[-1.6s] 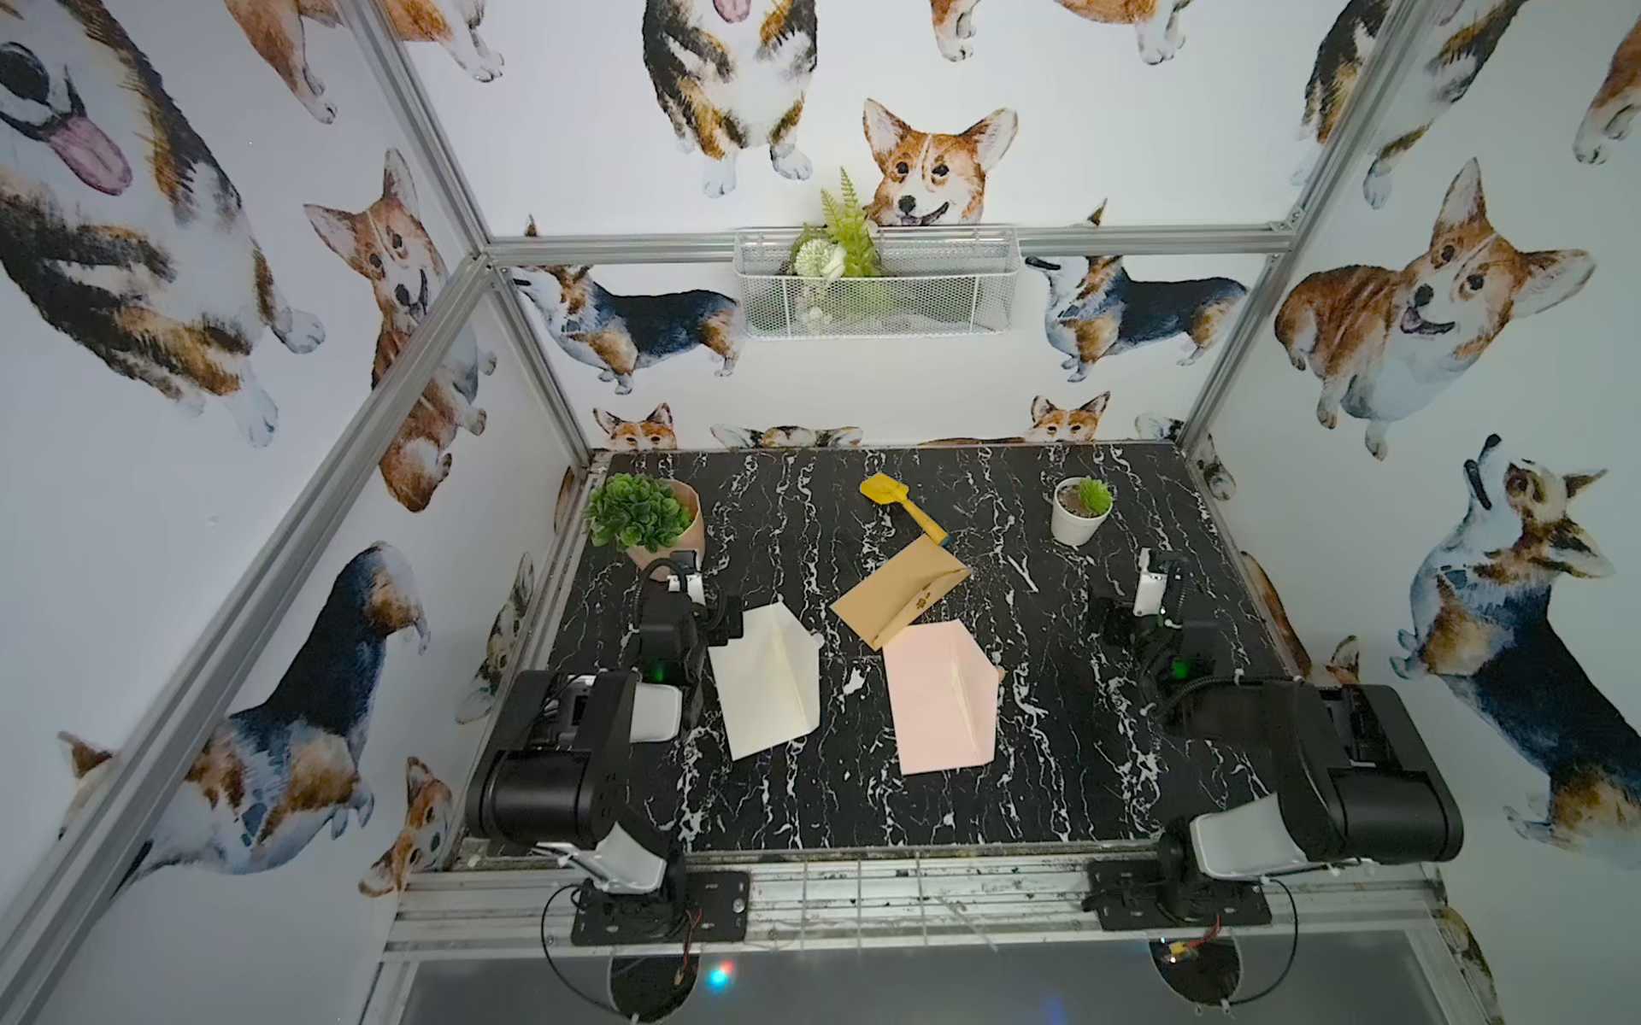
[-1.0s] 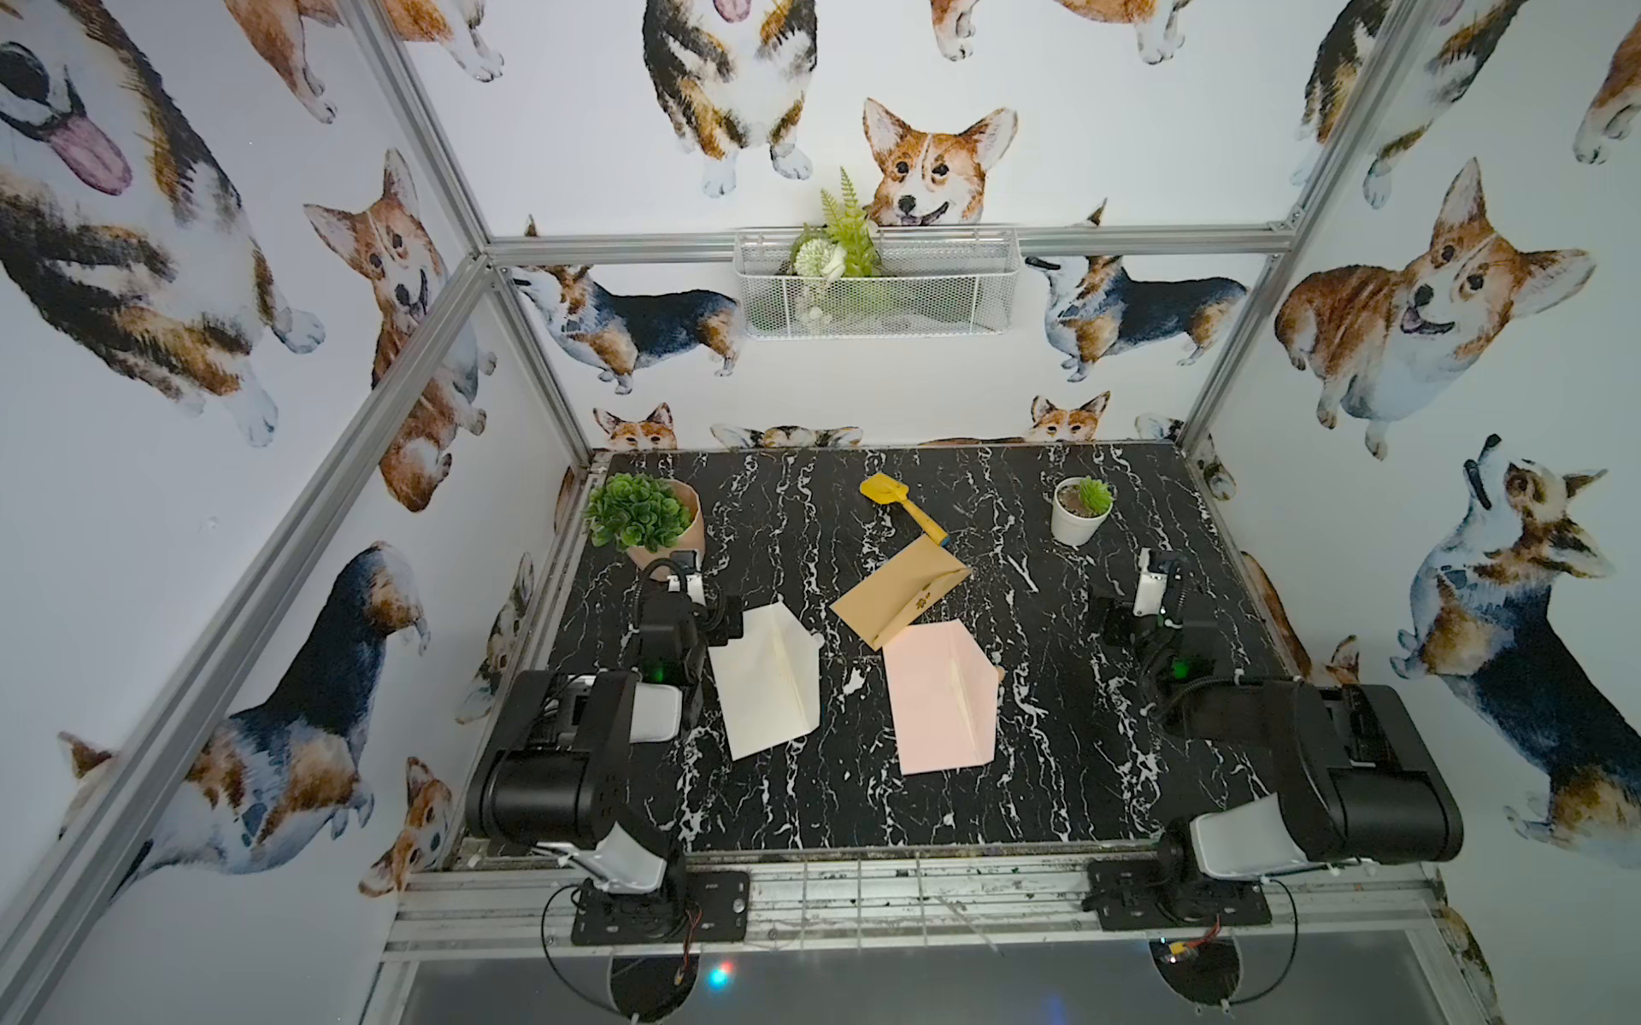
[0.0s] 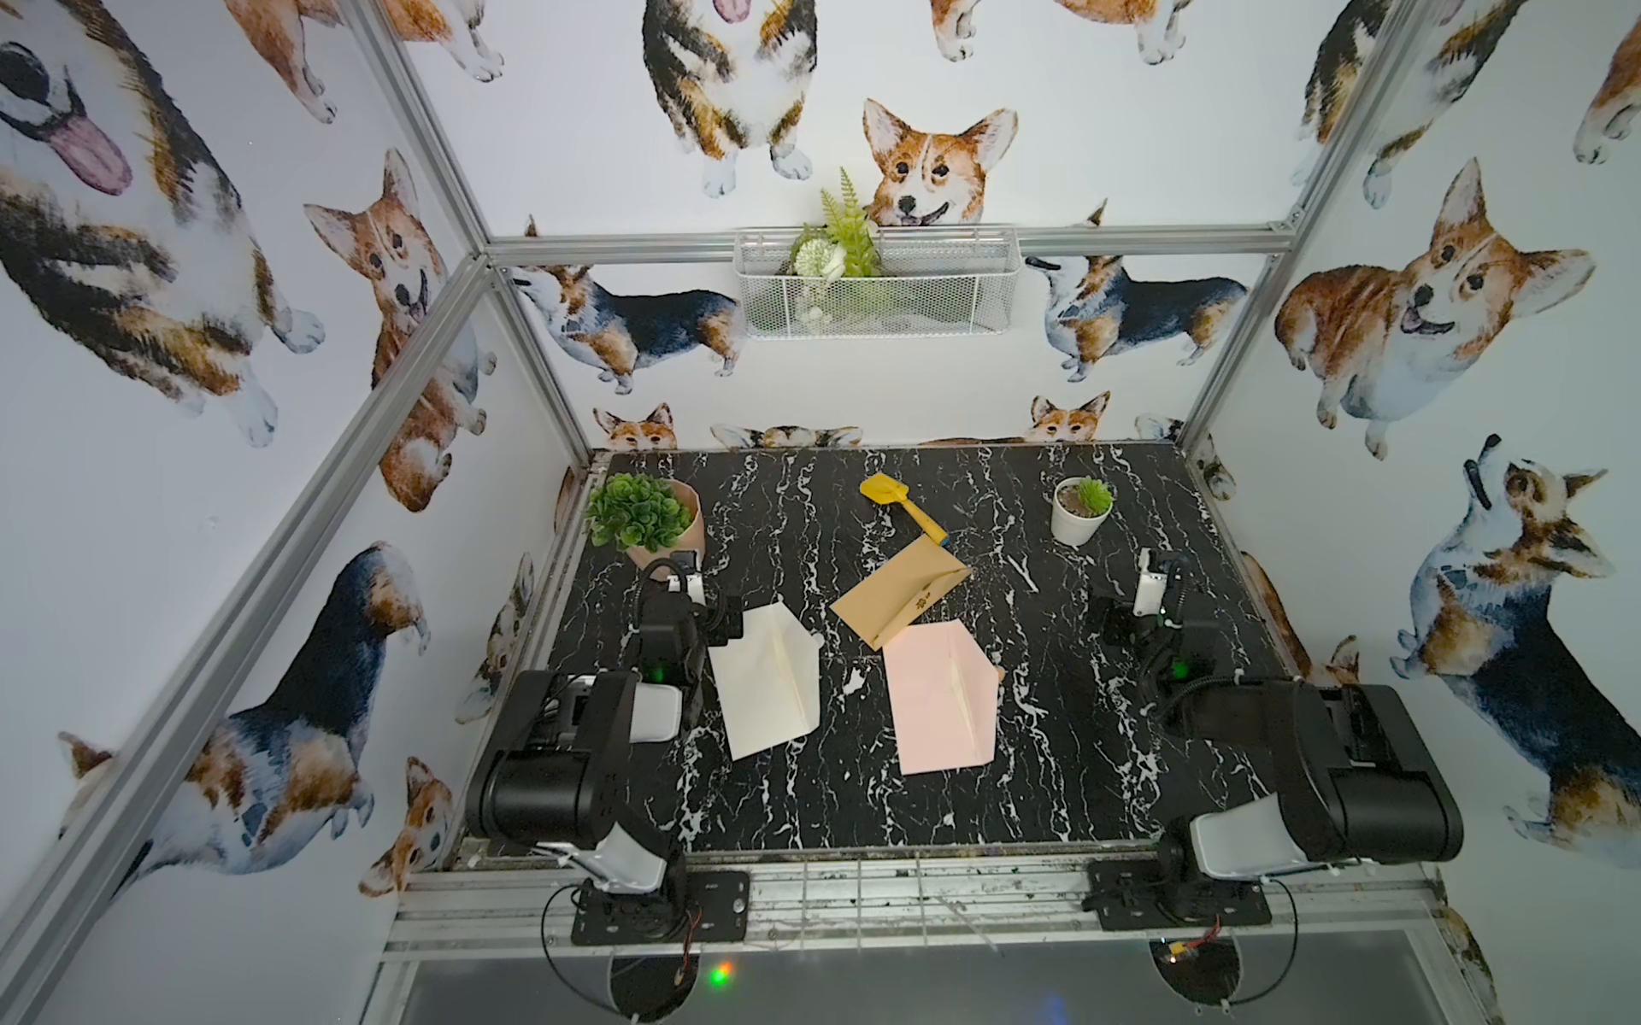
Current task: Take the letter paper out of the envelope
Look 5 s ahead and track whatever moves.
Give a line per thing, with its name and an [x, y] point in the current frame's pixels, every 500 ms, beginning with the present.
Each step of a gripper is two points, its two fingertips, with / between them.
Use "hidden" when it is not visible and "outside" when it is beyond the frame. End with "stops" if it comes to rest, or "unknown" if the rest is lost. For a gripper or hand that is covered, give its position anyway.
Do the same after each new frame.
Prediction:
robot's left gripper: [668, 588]/[730, 587] [668, 588]/[730, 587] [668, 588]/[730, 587] [668, 588]/[730, 587] [668, 588]/[730, 588] [673, 594]/[733, 595] [714, 570]/[715, 570] [784, 593]/[786, 593] [786, 595]/[798, 598] [783, 597]/[801, 602] [793, 602]/[812, 608]

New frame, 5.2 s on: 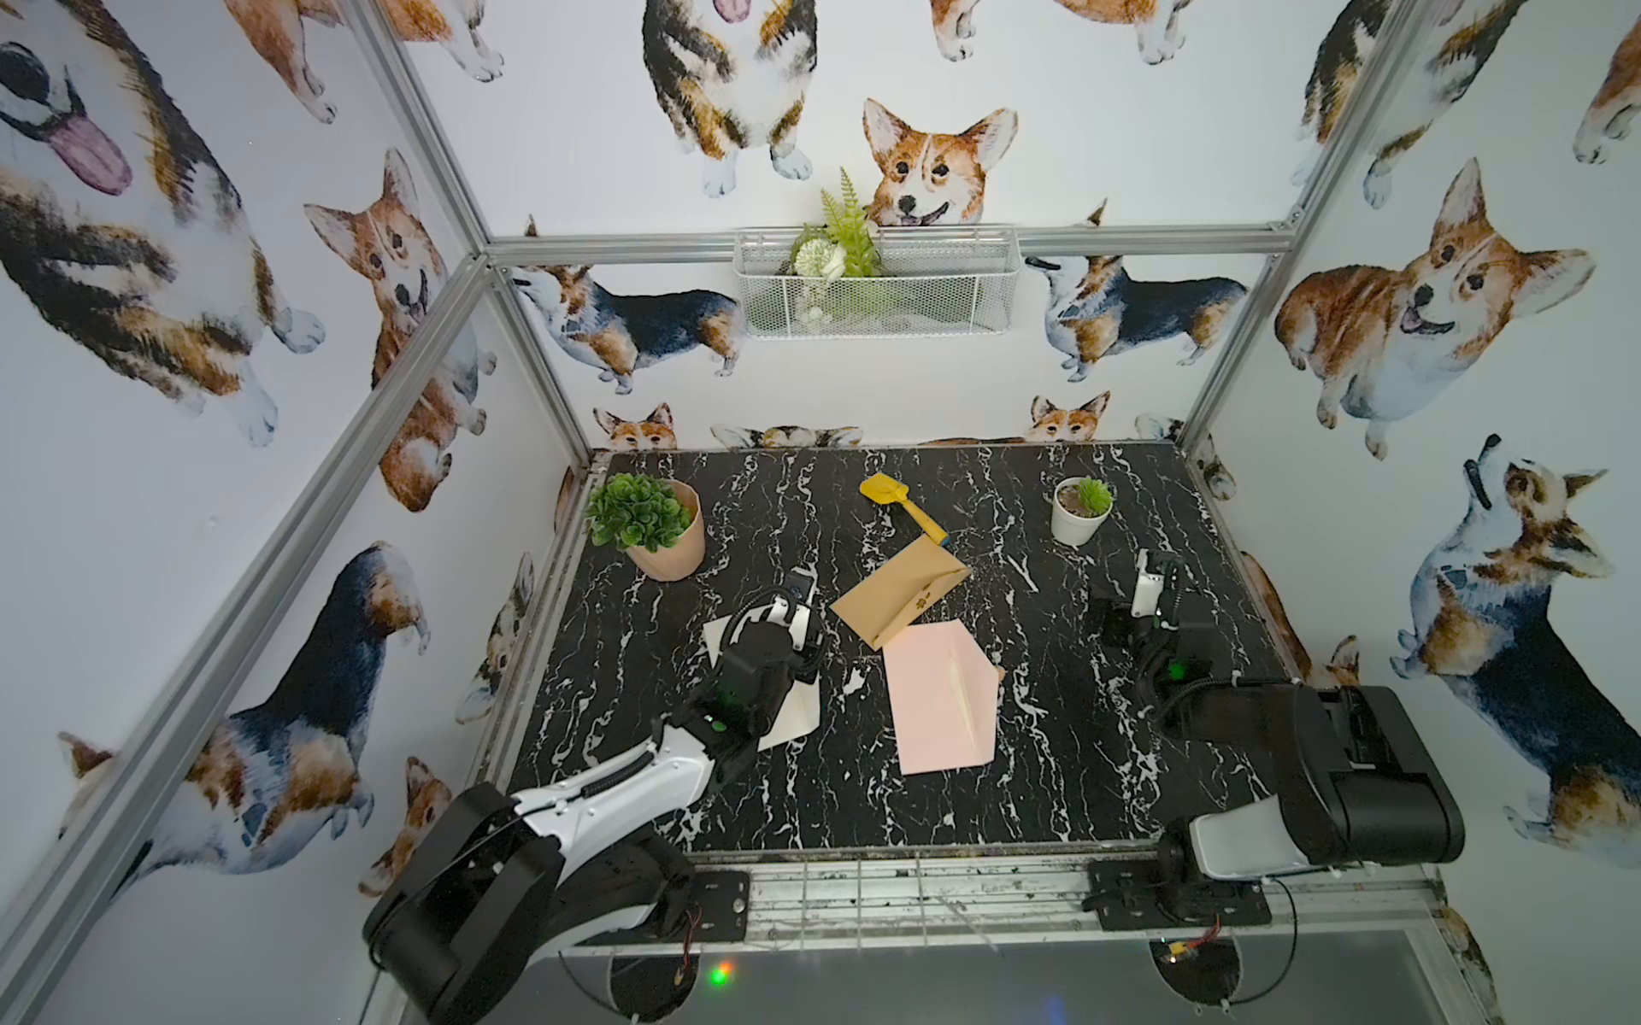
robot's right gripper: [1092, 589]/[1153, 594] [1092, 589]/[1153, 594] [1092, 589]/[1153, 594] [1092, 589]/[1153, 594] [1094, 599]/[1152, 604] [987, 593]/[1033, 581] [892, 612]/[953, 597] [869, 618]/[928, 618] [874, 629]/[929, 630] [891, 622]/[936, 624] [919, 628]/[936, 629]

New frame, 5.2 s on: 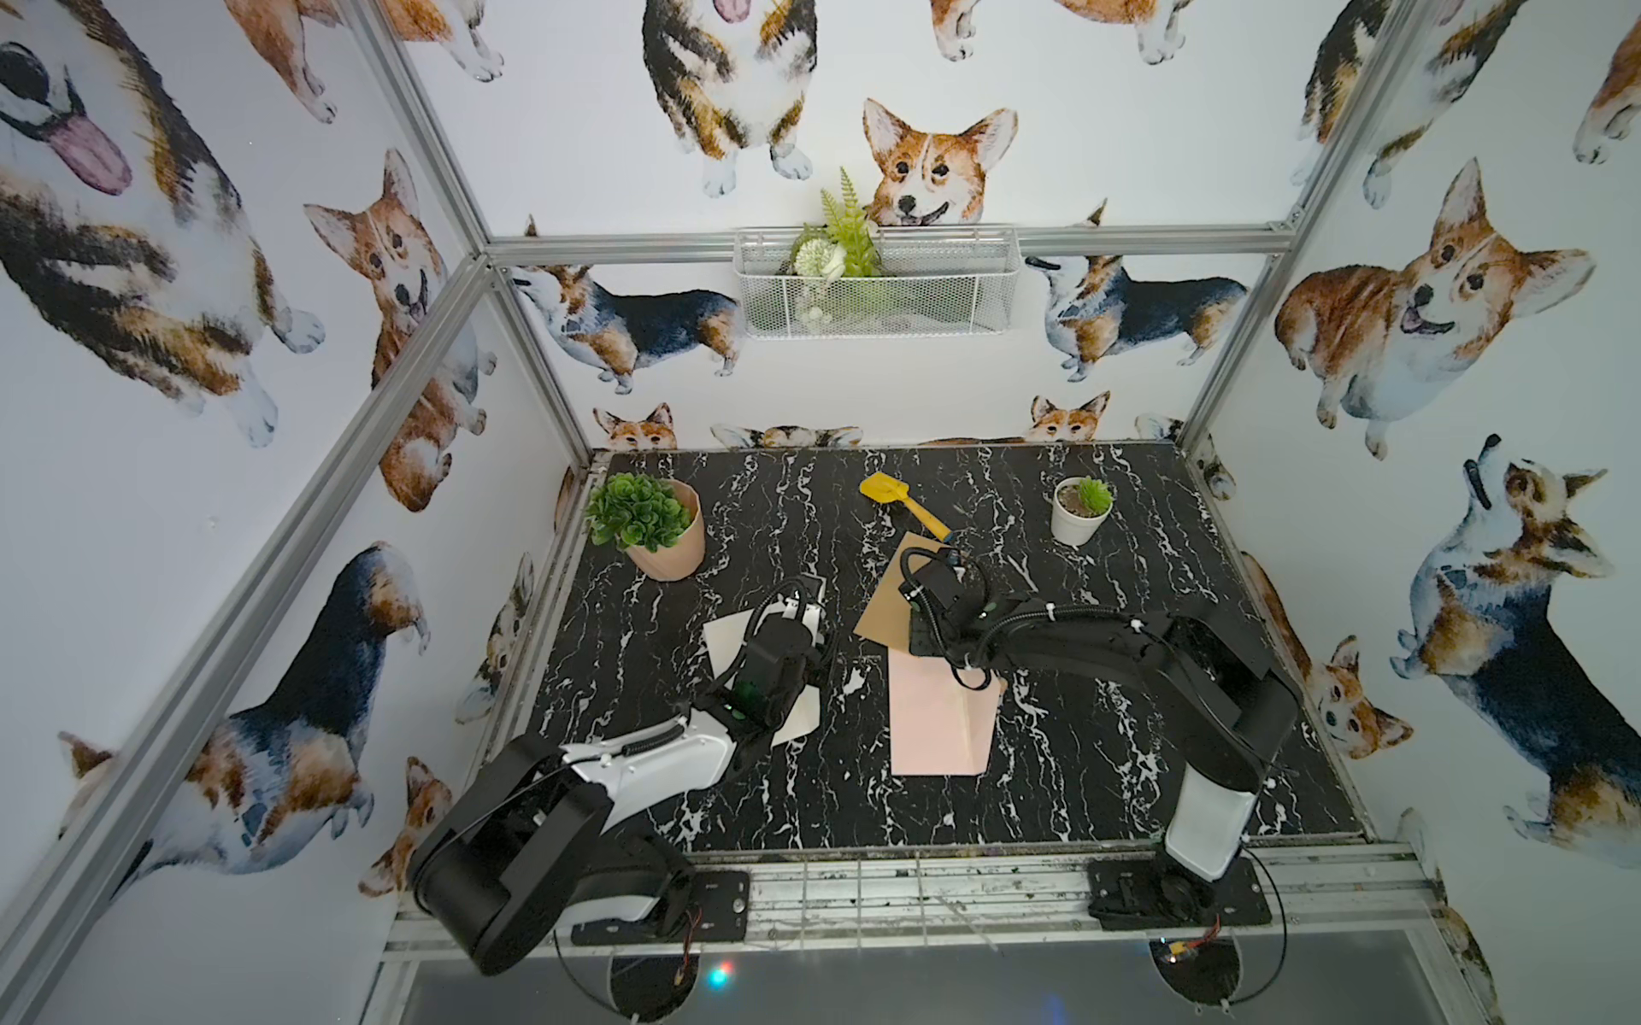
robot's left gripper: [798, 612]/[834, 623] [800, 609]/[836, 621] [807, 609]/[843, 622] [826, 610]/[867, 630] [847, 619]/[885, 648] stops
robot's right gripper: [926, 628]/[935, 629] [930, 632]/[931, 632] [935, 631]/[935, 631] [944, 623]/[944, 622] [950, 627]/[951, 627] [942, 636]/[943, 635] [940, 633]/[940, 632] [944, 649]/[945, 648] stops

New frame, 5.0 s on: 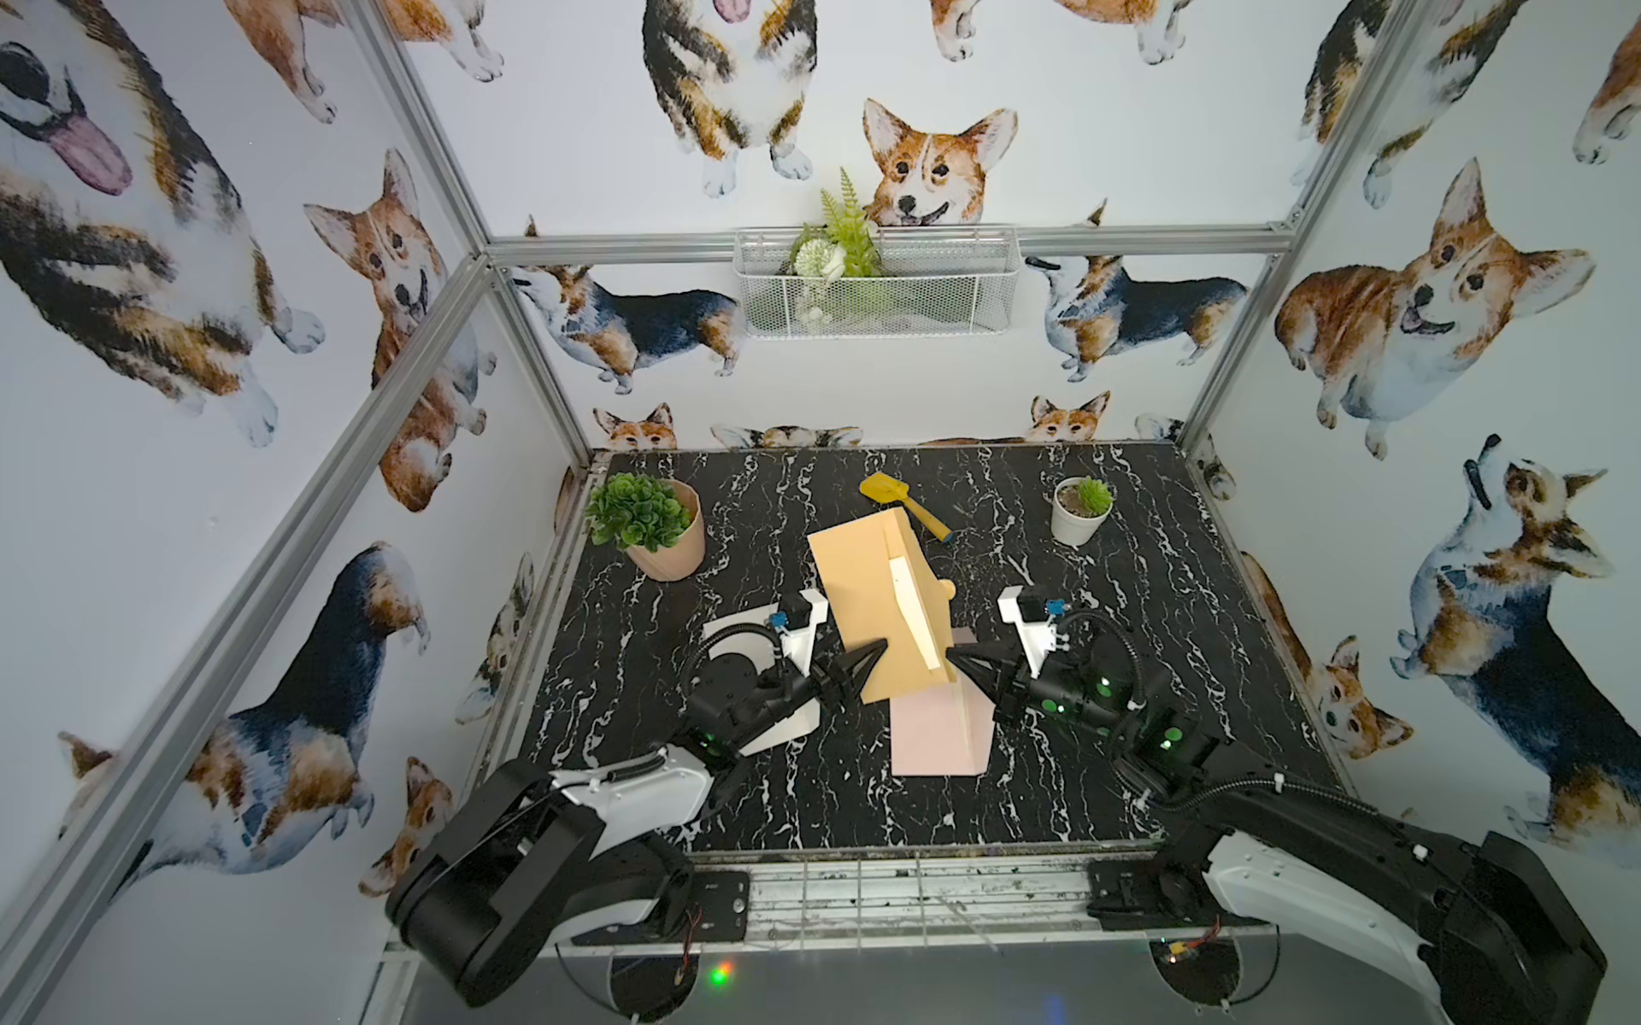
brown envelope: [882, 602] [885, 600] [885, 594] [879, 589] [913, 600] stops
robot's left gripper: [857, 616]/[884, 642] [869, 626]/[871, 627] [867, 622]/[868, 623] [859, 621]/[859, 622] [885, 628]/[886, 628] [898, 641]/[898, 641] stops
robot's right gripper: [948, 652]/[948, 651] [948, 651]/[948, 651] [947, 646]/[948, 645] [954, 647]/[965, 635] [924, 649]/[938, 633] [931, 630]/[947, 616] [936, 633]/[951, 620] [940, 613]/[948, 606] stops

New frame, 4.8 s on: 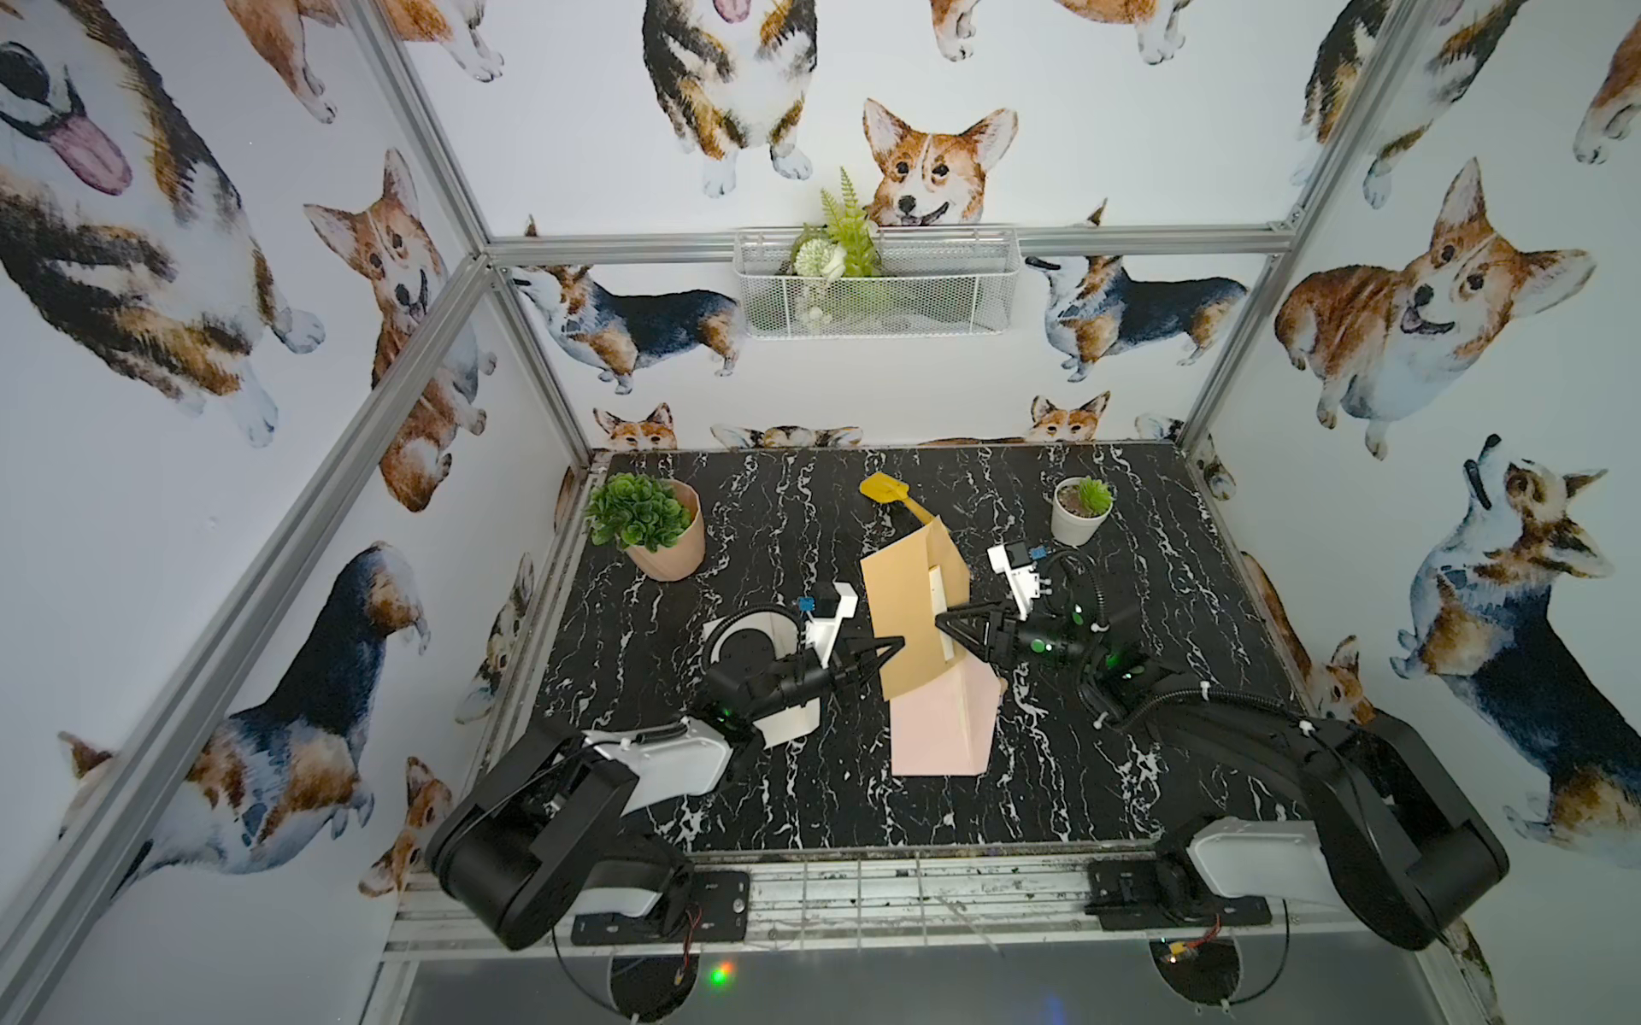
brown envelope: [920, 607] [920, 605] [922, 606] [925, 607] [929, 609] [937, 618] [940, 622] [936, 618] [925, 608] [896, 588] [890, 584]
cream letter paper: [923, 618] [923, 616] [925, 617] [927, 621] [932, 627] [942, 636] [946, 642] [959, 633] [984, 623] [1044, 627] [1055, 642]
robot's left gripper: [903, 640]/[903, 641] [905, 639]/[905, 640] [905, 639]/[905, 639] [905, 640]/[905, 641] [904, 637]/[905, 638] [907, 642]/[907, 642] [908, 646]/[909, 647] [897, 634]/[898, 635] [879, 630]/[880, 630] [851, 618]/[852, 618] [850, 620]/[851, 620]
robot's right gripper: [937, 621]/[943, 615] [936, 615]/[939, 613] [940, 616]/[945, 611] [941, 617]/[944, 615] [949, 617]/[950, 617] [962, 629]/[962, 629] [968, 636]/[969, 636] [989, 618]/[989, 618] [1009, 614]/[1010, 614] [1070, 623]/[1071, 623] [1086, 647]/[1093, 655]

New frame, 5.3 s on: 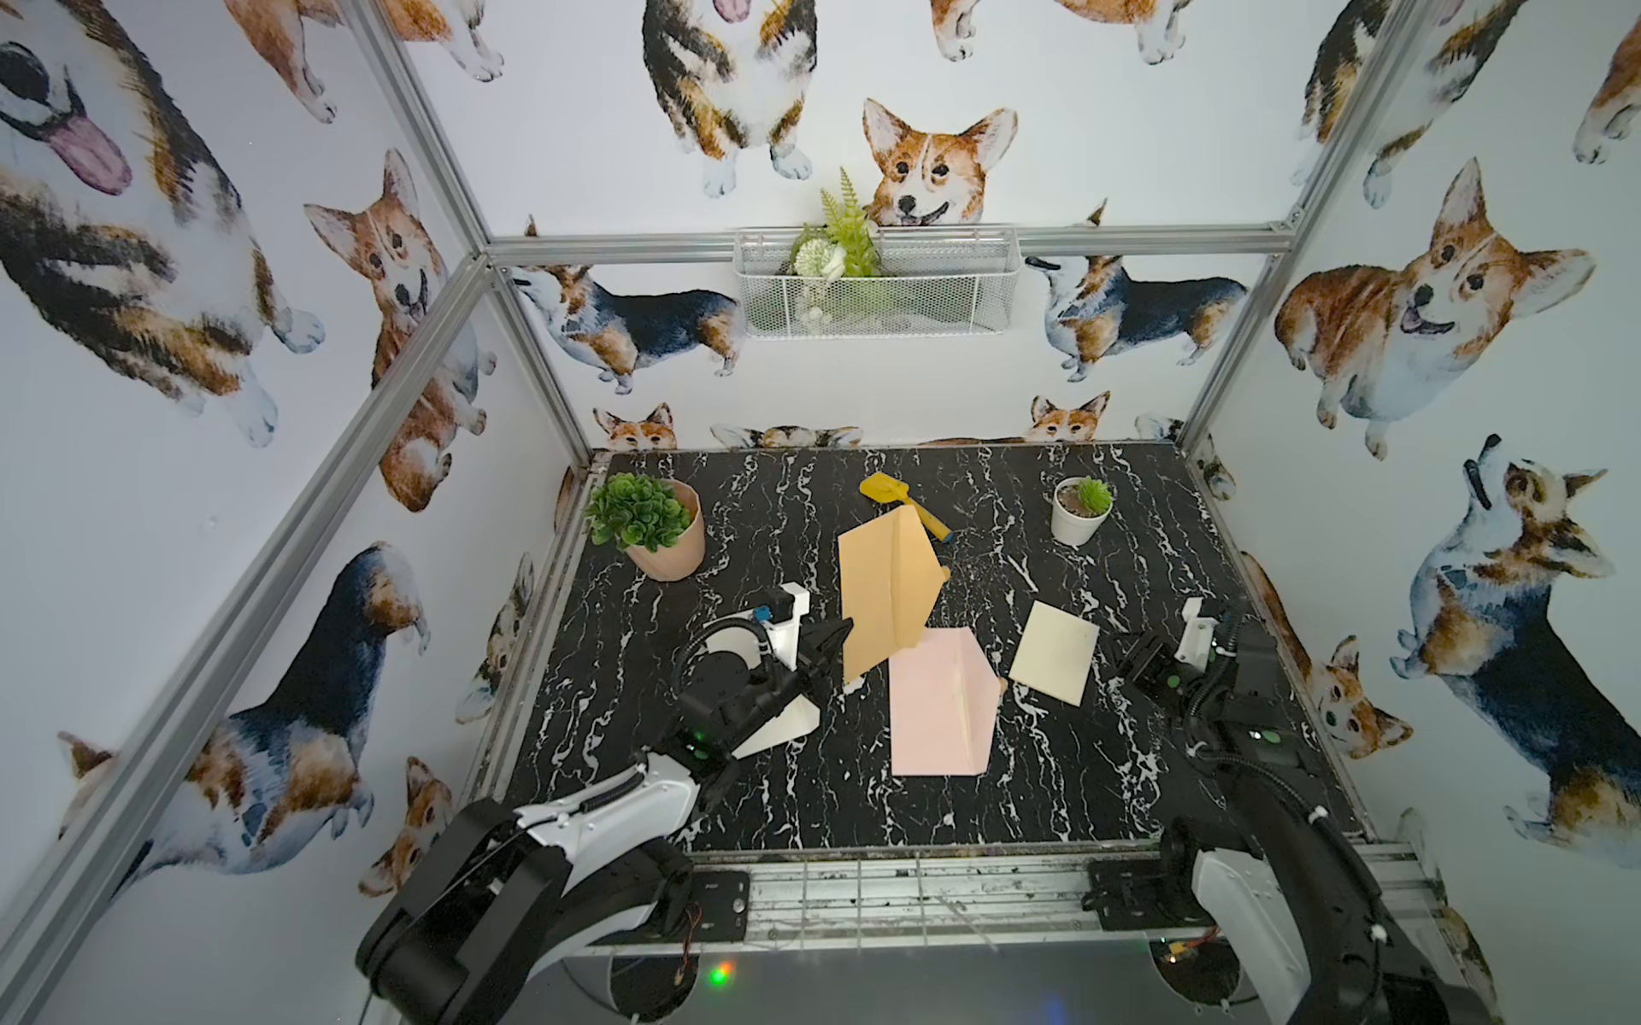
brown envelope: [890, 584] [912, 597] [923, 594] [922, 591] [931, 587] [910, 556] [851, 520] [826, 538] [841, 546] stops
robot's left gripper: [850, 621]/[850, 621] [872, 626]/[872, 627] [880, 626]/[881, 626] [877, 625]/[878, 625] [866, 616]/[872, 621] [794, 606]/[819, 612] [780, 613]/[803, 617] [779, 613]/[802, 617] [825, 602]/[847, 611] [940, 625]/[955, 638] [1033, 604]/[1044, 610]
robot's right gripper: [1109, 636]/[1134, 655] [989, 655]/[1019, 657] [950, 641]/[977, 635] [938, 620]/[944, 618] [961, 613]/[962, 612] [949, 582]/[950, 582] [875, 506]/[876, 506] [855, 528]/[873, 530] [952, 584]/[988, 586] [1045, 635]/[1087, 654] [1073, 650]/[1109, 682]

